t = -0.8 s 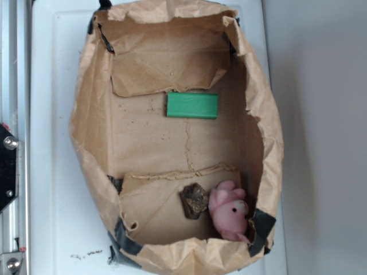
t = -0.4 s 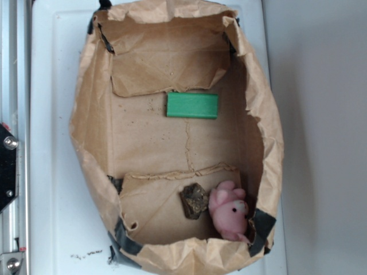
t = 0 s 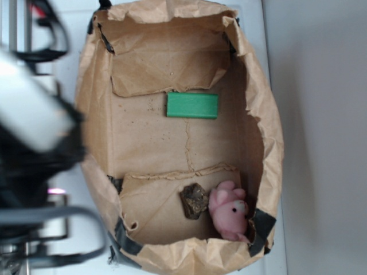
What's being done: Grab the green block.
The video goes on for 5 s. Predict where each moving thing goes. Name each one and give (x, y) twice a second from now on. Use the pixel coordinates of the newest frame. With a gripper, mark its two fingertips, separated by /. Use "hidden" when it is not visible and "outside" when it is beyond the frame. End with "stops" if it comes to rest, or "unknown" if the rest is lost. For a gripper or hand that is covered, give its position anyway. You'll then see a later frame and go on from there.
black robot gripper: outside outside (184, 151)/(179, 73) (191, 145)/(186, 68) (202, 140)/(197, 68) (214, 136)/(208, 68) (207, 138)/(205, 73) (197, 134)/(197, 71) (197, 133)/(197, 70) (196, 133)/(197, 73) (192, 132)/(193, 77)

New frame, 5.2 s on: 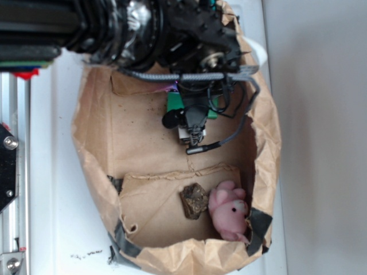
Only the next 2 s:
green block: (192, 105) (191, 102) (183, 100) (173, 100) (167, 99)
black robot gripper: (190, 132)/(192, 79) (189, 117)/(191, 87) (181, 114)/(183, 87) (171, 114)/(174, 86) (166, 115)/(168, 85)

